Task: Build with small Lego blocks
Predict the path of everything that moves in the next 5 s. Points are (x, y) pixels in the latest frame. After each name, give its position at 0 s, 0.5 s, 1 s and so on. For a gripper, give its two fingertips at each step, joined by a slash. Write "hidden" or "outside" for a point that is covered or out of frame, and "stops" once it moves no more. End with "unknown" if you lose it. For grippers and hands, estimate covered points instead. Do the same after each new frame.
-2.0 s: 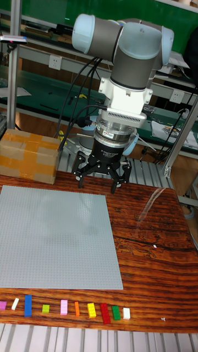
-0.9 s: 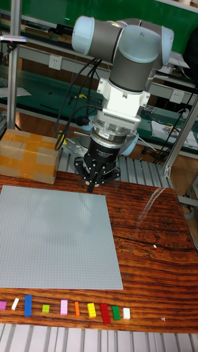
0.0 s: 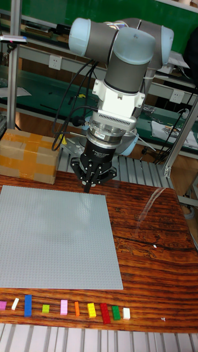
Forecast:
black two-finger gripper: (85, 192)/(87, 192) (87, 194)/(90, 194) (90, 194)/(92, 195) (89, 195)/(92, 195) (85, 197)/(88, 198) (68, 205)/(71, 205) (63, 210)/(66, 211) (61, 215)/(64, 215) (62, 217)/(64, 217) (49, 228)/(52, 228) (36, 242)/(39, 242)

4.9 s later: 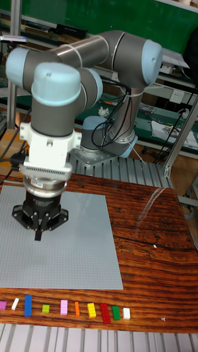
black two-finger gripper: (36, 240)/(39, 240) (34, 249)/(37, 249) (34, 251)/(37, 251) (31, 257)/(34, 257) (21, 268)/(24, 268) (14, 277)/(17, 277) (17, 277)/(20, 277) (17, 276)/(21, 277) (15, 277)/(18, 277) (10, 283)/(14, 283) (5, 291)/(7, 291)

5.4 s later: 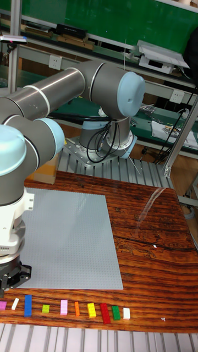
black two-finger gripper: (0, 297)/(2, 298) (0, 299)/(8, 300) (0, 301)/(15, 303) (0, 303)/(14, 305) (0, 306)/(10, 308) (0, 307)/(7, 309) (0, 307)/(7, 309) (0, 307)/(8, 310) stops

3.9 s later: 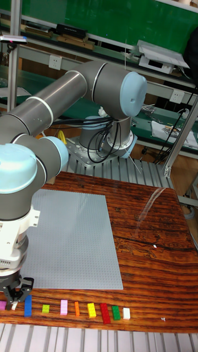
black two-finger gripper: (0, 308)/(8, 310) (0, 308)/(8, 310) (0, 308)/(8, 310) (0, 308)/(9, 311) (0, 309)/(10, 311) (0, 308)/(10, 310) (0, 307)/(9, 308) (0, 307)/(8, 308) (0, 307)/(7, 308) (0, 306)/(6, 307) outside

